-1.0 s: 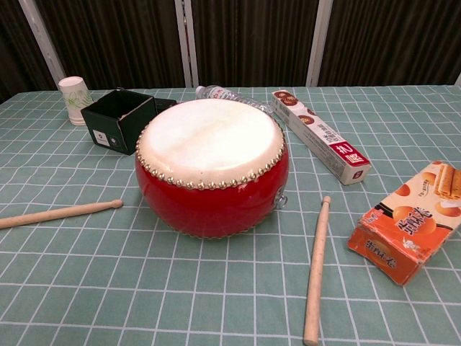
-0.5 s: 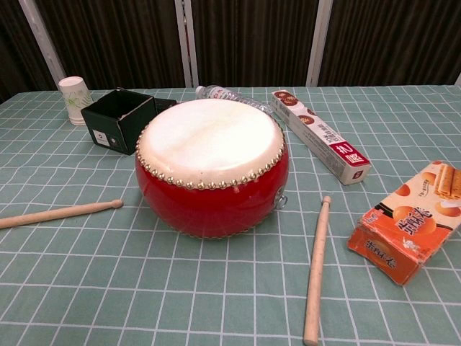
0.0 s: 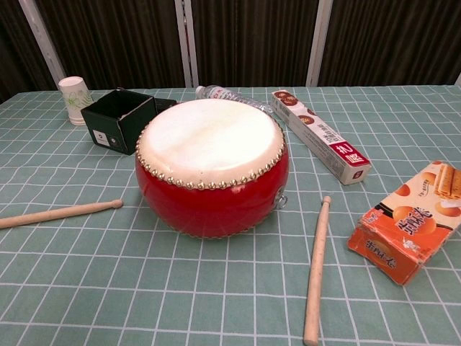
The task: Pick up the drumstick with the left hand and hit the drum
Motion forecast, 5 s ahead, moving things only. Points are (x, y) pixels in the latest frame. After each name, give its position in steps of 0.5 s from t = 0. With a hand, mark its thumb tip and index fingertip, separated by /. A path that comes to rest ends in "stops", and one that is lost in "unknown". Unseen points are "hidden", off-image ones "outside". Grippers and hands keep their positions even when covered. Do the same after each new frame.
wooden drumstick: (52, 215) (52, 215) (52, 215) (52, 215) (53, 214) (55, 213) (65, 130) (92, 66) (130, 69) (144, 68) (158, 15)
left robot hand: outside outside (0, 203)/(2, 183) (14, 220)/(18, 207) (19, 228)/(21, 218) (21, 222)/(22, 213) (26, 137)/(28, 127) (45, 77)/(47, 63) (83, 81)/(85, 64) (96, 84)/(99, 65) (113, 38)/(113, 18)

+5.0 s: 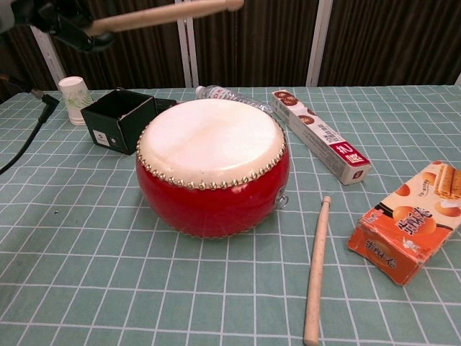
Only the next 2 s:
wooden drumstick: (158, 15) (108, 137) (128, 93) (81, 166) (94, 181)
left robot hand: (113, 38)/(113, 18) (80, 147)/(84, 136) (82, 102)/(85, 87) (36, 176)/(42, 162) (31, 214)/(52, 184)

